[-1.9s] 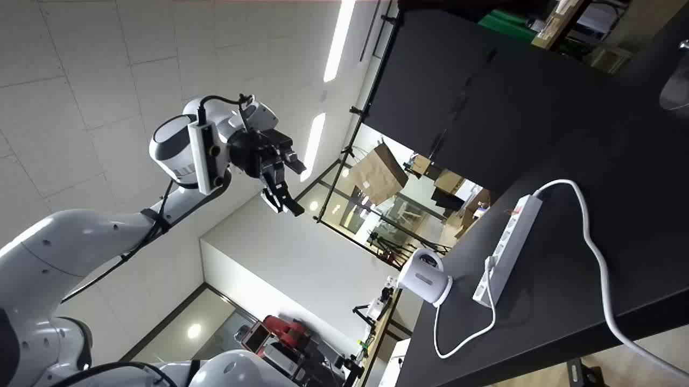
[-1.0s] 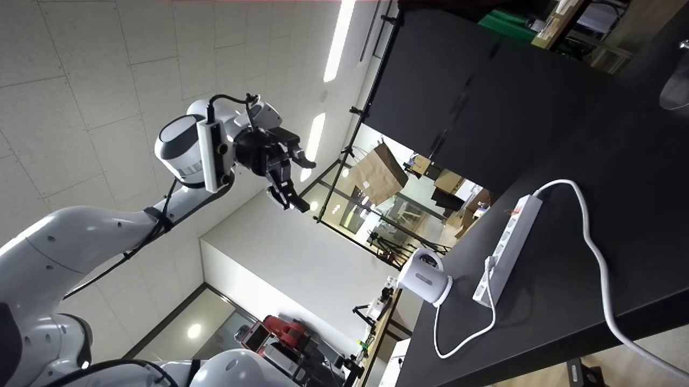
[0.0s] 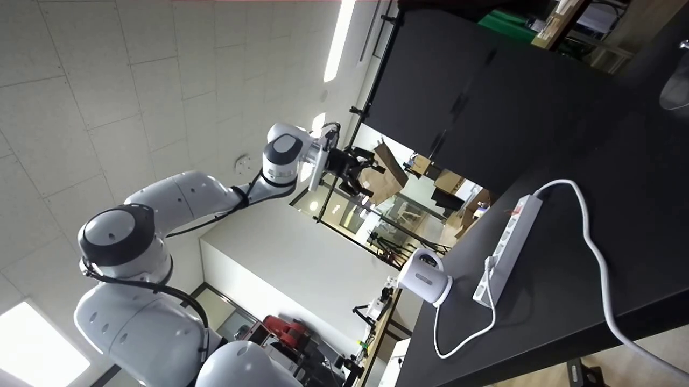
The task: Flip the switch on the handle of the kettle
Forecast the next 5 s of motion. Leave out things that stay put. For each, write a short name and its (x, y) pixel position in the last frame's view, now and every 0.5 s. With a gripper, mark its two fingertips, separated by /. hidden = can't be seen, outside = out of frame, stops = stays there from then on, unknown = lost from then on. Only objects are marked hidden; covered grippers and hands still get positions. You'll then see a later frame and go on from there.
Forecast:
gripper: (384, 172)/(373, 194) (378, 191)/(366, 208) (378, 190)/(366, 207) (380, 184)/(369, 203) (388, 179)/(378, 198) (393, 203)/(383, 215) (397, 223)/(394, 227) (398, 238)/(398, 238) stops

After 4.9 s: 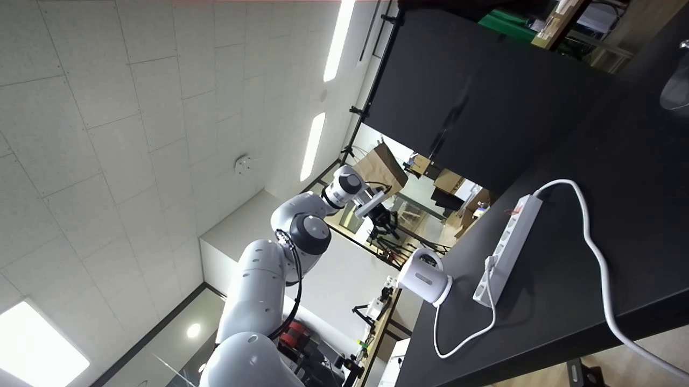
gripper: (399, 239)/(398, 240) (405, 236)/(404, 236) (413, 239)/(413, 239) (415, 243)/(415, 243) (412, 246)/(412, 246) (414, 248)/(414, 248) (416, 248)/(416, 248) (419, 248)/(419, 248) (420, 247)/(420, 247) (418, 249)/(417, 250) (416, 251)/(416, 251)

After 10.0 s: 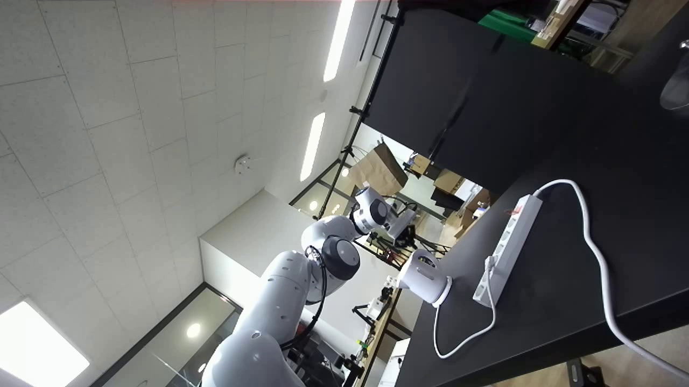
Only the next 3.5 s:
gripper: (415, 249)/(415, 249) (415, 249)/(415, 249) (416, 248)/(416, 248) (417, 247)/(417, 247) (415, 247)/(415, 247) (406, 241)/(405, 242) (404, 227)/(398, 236) (401, 222)/(388, 238)

